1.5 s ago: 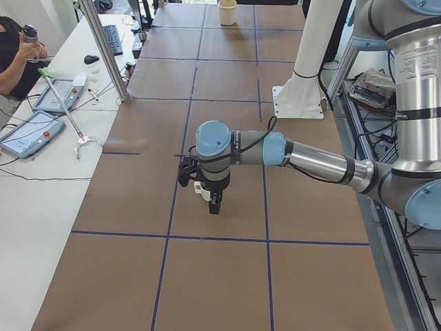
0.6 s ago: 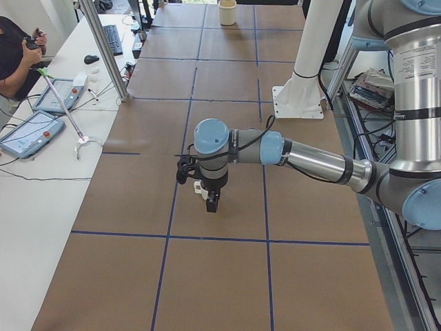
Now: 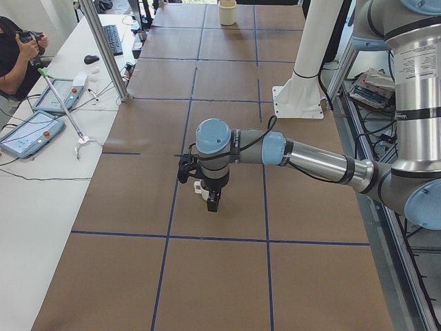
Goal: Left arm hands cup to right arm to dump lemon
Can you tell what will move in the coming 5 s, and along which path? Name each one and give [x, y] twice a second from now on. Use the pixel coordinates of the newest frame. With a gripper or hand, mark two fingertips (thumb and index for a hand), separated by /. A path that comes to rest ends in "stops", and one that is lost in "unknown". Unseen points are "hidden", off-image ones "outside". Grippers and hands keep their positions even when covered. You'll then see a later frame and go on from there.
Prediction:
white cup with handle: [209, 188] [209, 188] [209, 188] [209, 188] [209, 188] [207, 184] [202, 177] [194, 140] [191, 99] [195, 71] [197, 55]
clear water bottle with black lid: [31, 50] [24, 35] [18, 20] [11, 6] [18, 20] [24, 36] [31, 51] [27, 55] [18, 75] [12, 118] [10, 147]
human hand on the left: [17, 35]/[35, 41] [12, 25]/[26, 29] [7, 16]/[17, 17] [2, 6]/[7, 5] [6, 15]/[17, 13] [13, 27]/[28, 28] [23, 40]/[38, 48] [16, 44]/[34, 51] [7, 62]/[24, 67] [5, 102]/[17, 107] [3, 130]/[12, 133]
human hand on the right: [37, 34]/[41, 37] [41, 42]/[45, 45] [45, 51]/[49, 53] [49, 59]/[54, 62] [49, 58]/[54, 62] [43, 53]/[49, 56] [33, 43]/[40, 46] [32, 44]/[38, 48] outside outside outside
robot's left gripper: [215, 207]/[220, 184] [215, 206]/[220, 183] [211, 200]/[217, 178] [205, 193]/[211, 173] [206, 200]/[211, 181] [210, 202]/[214, 187] [202, 183]/[202, 182] [191, 135]/[191, 135] [201, 89]/[201, 89] [203, 67]/[203, 66] [201, 54]/[200, 54]
robot's right gripper: [231, 1]/outside [234, 3]/outside [234, 3]/outside [232, 4]/[232, 0] [232, 4]/[231, 1] [231, 4]/[230, 1] [225, 5]/[223, 2] [209, 5]/[207, 2] [197, 15]/[194, 10] [197, 28]/[193, 23] [201, 41]/[197, 33]

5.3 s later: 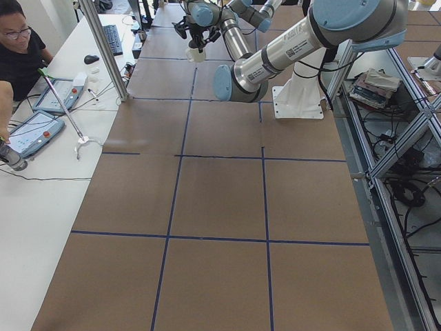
white cup with handle: [196, 52] [199, 50] [202, 48] [205, 46] [206, 44] [205, 42] [205, 39] hidden hidden hidden hidden
human hand on the left: [3, 140]/[10, 142] [18, 113]/[25, 117] [33, 85]/[39, 92] [41, 70]/[48, 79] stops
robot's left gripper: [201, 52]/[201, 52] [203, 51]/[203, 51] [208, 48]/[208, 48] [210, 46]/[209, 46] [211, 45]/[210, 44] [213, 43]/[212, 42] [216, 39]/[209, 30] [209, 40]/[200, 27] stops
robot's right gripper: [204, 45]/[199, 36] [210, 51]/[203, 41] [211, 52]/[204, 42] [211, 52]/[204, 42] [210, 52]/[204, 42] [209, 51]/[203, 42] [208, 50]/[203, 41] [209, 43]/[205, 34] [212, 27]/[211, 21] [224, 18]/[223, 15] [227, 6]/[227, 8]

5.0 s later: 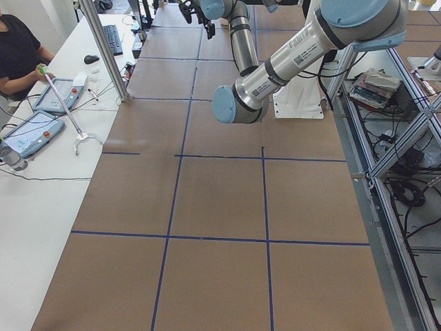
robot's left gripper: [209, 39]/[201, 25] [209, 37]/[201, 23] [210, 35]/[201, 21] [210, 35]/[202, 20] [209, 35]/[201, 21] [209, 36]/[201, 21] [208, 37]/[200, 23] [207, 38]/[199, 24] [203, 41]/[195, 28] [197, 43]/[191, 29] [197, 43]/[192, 30]
robot's right gripper: [227, 7]/[227, 8] outside/[227, 5] outside/[225, 2] outside outside outside outside/[214, 0] outside/[201, 6] [189, 8]/[192, 16] [187, 29]/[187, 29] [191, 51]/[191, 47]

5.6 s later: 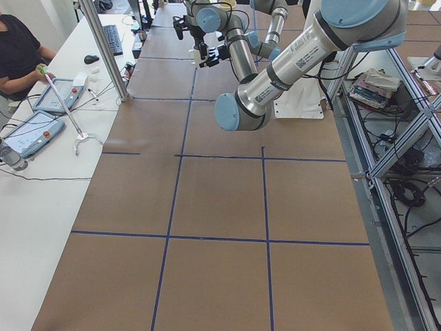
white cup with handle: [199, 56] [201, 56] [202, 57] [204, 57] [205, 57] [205, 57] [200, 48] [201, 61] [202, 77] [205, 116] [209, 166]
robot's left gripper: [203, 59]/[197, 46] [209, 61]/[204, 49] [213, 62]/[209, 51] [212, 61]/[209, 51] [210, 62]/[207, 54] [208, 60]/[208, 59] [205, 52]/[205, 52] [197, 54]/[197, 53] [204, 86]/[204, 85] [203, 132]/[203, 131] [208, 170]/[208, 169]
robot's right gripper: [199, 65]/[198, 58] [202, 67]/[201, 59] [203, 68]/[202, 59] [204, 68]/[203, 59] [205, 67]/[204, 58] [205, 66]/[204, 57] [209, 70]/[207, 59] [209, 72]/[206, 60] [201, 56]/[198, 47] [196, 31]/[193, 24] [199, 14]/[196, 8]

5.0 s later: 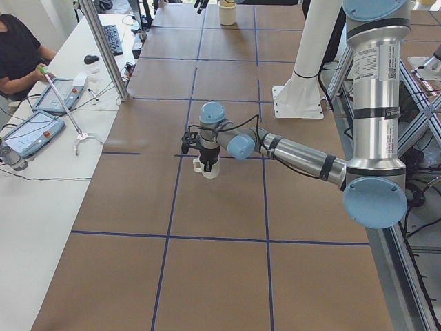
white cup with handle: [209, 166] [211, 175] [212, 183] [212, 183] [212, 183] [212, 183] hidden hidden hidden hidden hidden
robot's left gripper: [208, 169]/[208, 169] [207, 185]/[207, 184] [209, 186]/[210, 181] [196, 190]/[200, 170] [188, 188]/[196, 166] [204, 199]/[209, 176] [219, 217]/[221, 192] [226, 225]/[225, 200] [226, 230]/[226, 204] [226, 229]/[226, 204] [221, 227]/[222, 202]
robot's right gripper: [199, 14]/[196, 8] [200, 13]/[197, 8] [200, 8]/[198, 4] outside outside outside outside [230, 1]/outside [233, 2]/outside stops

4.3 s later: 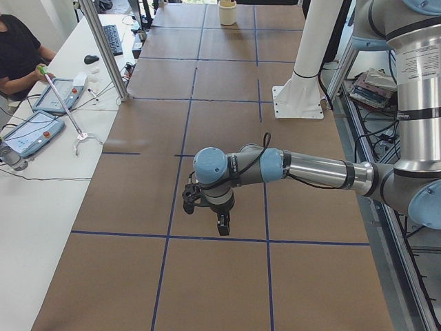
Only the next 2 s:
robot's left gripper: [227, 230]/[227, 205] [224, 227]/[225, 203] [217, 223]/[219, 198] [214, 217]/[217, 192] [215, 217]/[217, 193]

